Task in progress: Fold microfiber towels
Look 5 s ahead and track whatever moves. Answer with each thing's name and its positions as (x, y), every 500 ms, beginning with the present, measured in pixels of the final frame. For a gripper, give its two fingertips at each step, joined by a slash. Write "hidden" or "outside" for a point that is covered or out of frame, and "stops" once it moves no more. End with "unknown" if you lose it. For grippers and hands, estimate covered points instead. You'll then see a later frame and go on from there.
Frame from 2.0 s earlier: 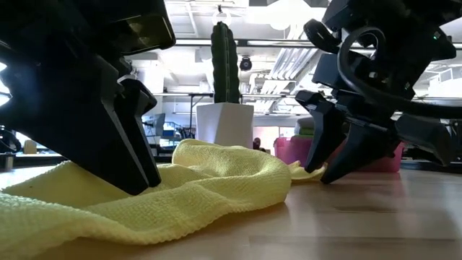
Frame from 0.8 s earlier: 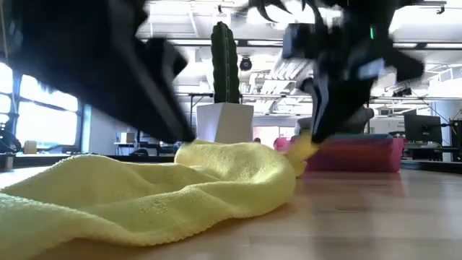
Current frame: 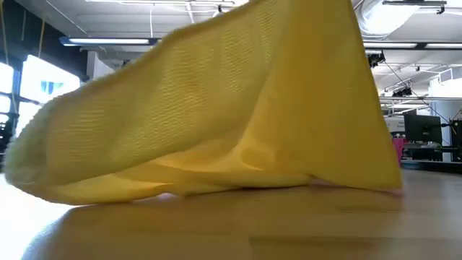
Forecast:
yellow microfiber towel: (242, 116) (278, 126) (286, 133) (291, 137) (291, 136) (290, 134) (284, 127) (271, 121) (253, 118) (237, 94) (246, 66)
robot's left gripper: outside (272, 13)/(285, 4) (244, 104)/(260, 97) (267, 47)/(293, 39) (277, 33)/(302, 25) (256, 43)/(279, 42) (215, 102)/(236, 105) (154, 136)/(162, 149) (136, 149)/(137, 157) (119, 66)/(119, 67) outside
robot's right gripper: outside outside (306, 13)/(306, 13) (298, 24)/(298, 24) (297, 20)/(297, 20) (291, 12)/(291, 12) (298, 16)/(298, 16) (298, 17)/(298, 17) (301, 20)/(301, 20) outside outside

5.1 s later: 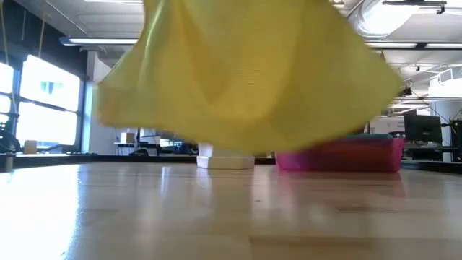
yellow microfiber towel: (249, 61) (227, 91) (215, 122) (219, 145) (212, 159) (190, 162) (184, 163) (182, 161) (179, 160) (180, 166) (184, 173)
robot's left gripper: outside (156, 8)/(156, 8) (50, 56)/(49, 55) outside (18, 110)/(17, 110) (84, 127)/(84, 128) (87, 123)/(87, 123) (110, 117)/(109, 117) (119, 115)/(119, 115) (102, 115)/(95, 121) (131, 111)/(120, 118)
robot's right gripper: outside (321, 9)/(321, 9) (394, 67)/(394, 67) outside (402, 120)/(402, 120) (330, 154)/(330, 154) (323, 154)/(323, 154) (308, 151)/(308, 151) (295, 150)/(295, 150) (323, 145)/(314, 140) (325, 122)/(321, 125)

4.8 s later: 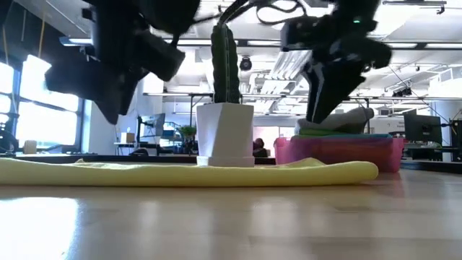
yellow microfiber towel: (184, 173) (184, 173) (184, 175) (184, 177) (186, 177) (207, 176) (254, 172) (333, 154) (316, 149) (297, 158) (283, 162)
robot's left gripper: (119, 111)/(110, 119) (108, 134)/(102, 137) (72, 181)/(69, 183) (55, 189)/(50, 190) (68, 185)/(63, 186) (71, 181)/(66, 182) (78, 138)/(74, 137) (84, 96)/(80, 94) (83, 97)/(79, 95) (81, 100)/(77, 98) (88, 102)/(84, 100)
robot's right gripper: (314, 123)/(308, 121) (329, 120)/(331, 125) (322, 145)/(332, 154) (325, 173)/(345, 182) (317, 170)/(331, 179) (321, 173)/(322, 174) (367, 178)/(367, 178) (391, 106)/(391, 106) (323, 85)/(323, 85) (271, 117)/(271, 117) (250, 112)/(250, 112)

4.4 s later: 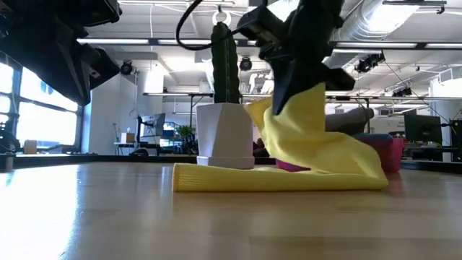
yellow microfiber towel: (300, 157) (285, 162) (271, 166) (260, 169) (260, 169) (257, 168) (253, 168) (254, 171) (254, 175) stops
robot's left gripper: (81, 100)/(77, 98) (88, 101)/(83, 99) (90, 104)/(86, 103) (91, 106)/(87, 105) (118, 87)/(114, 87) (188, 123)/(186, 123) (170, 186)/(169, 187) (189, 145)/(188, 142) (206, 134)/(204, 132) (198, 148)/(188, 142) (197, 153)/(189, 147)
robot's right gripper: (278, 114)/(278, 114) (254, 111)/(254, 111) (234, 120)/(236, 121) (208, 78)/(224, 100) (281, 118)/(285, 122) (274, 145)/(276, 146) (263, 151)/(266, 155) (283, 166)/(282, 158) (319, 135)/(304, 133) (329, 171)/(294, 150) (298, 200)/(271, 171)

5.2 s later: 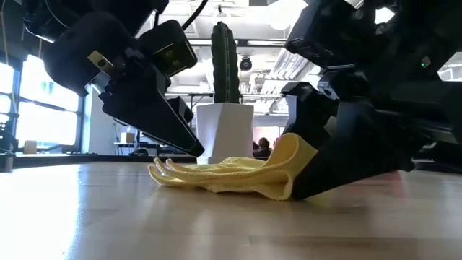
yellow microfiber towel: (249, 174) (255, 157) (261, 141) (267, 124) (275, 110) (266, 94) (265, 84) (271, 90) (325, 88) (335, 115) (327, 121)
grey folded towel: (334, 123) (334, 123) (334, 123) (334, 123) (332, 121) (323, 126) (320, 127) stops
robot's left gripper: (197, 154)/(188, 149) (199, 135)/(192, 127) (170, 68)/(159, 53) (155, 49)/(143, 33) (154, 54)/(142, 39) (149, 62)/(136, 49) (143, 71)/(130, 60) (148, 75)/(135, 66) (142, 84)/(129, 77) (144, 85)/(133, 78) (145, 85)/(133, 78)
robot's right gripper: (288, 199)/(269, 175) (280, 190)/(279, 189) (259, 86)/(259, 86) (269, 91)/(269, 91) (278, 84)/(278, 84) (269, 67)/(269, 67) (273, 63)/(273, 63) (271, 67)/(271, 67) (318, 65)/(318, 65) (325, 105)/(325, 105) (300, 105)/(300, 105)

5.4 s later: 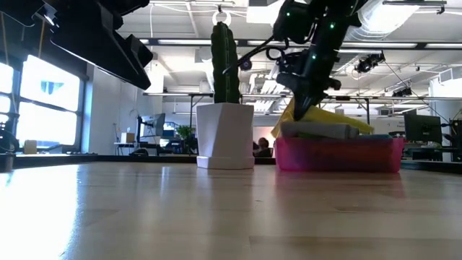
robot's left gripper: (145, 84)/(134, 77) (154, 86)/(145, 81) (145, 67)/(140, 65) (133, 52)/(129, 47) (132, 47)/(128, 39) (130, 52)/(126, 45) (129, 55)/(125, 48) (127, 34)/(123, 25) (118, 18)/(117, 8) (111, 31)/(114, 24) (94, 34)/(99, 29)
robot's right gripper: (297, 120)/(298, 120) (294, 91)/(300, 92) (317, 74)/(318, 73) (341, 100)/(340, 103) (348, 81)/(342, 87) (349, 97)/(345, 103) (358, 121)/(354, 125) (360, 107)/(356, 113) (359, 58)/(355, 69) (351, 69)/(352, 78) (352, 79)/(356, 86)

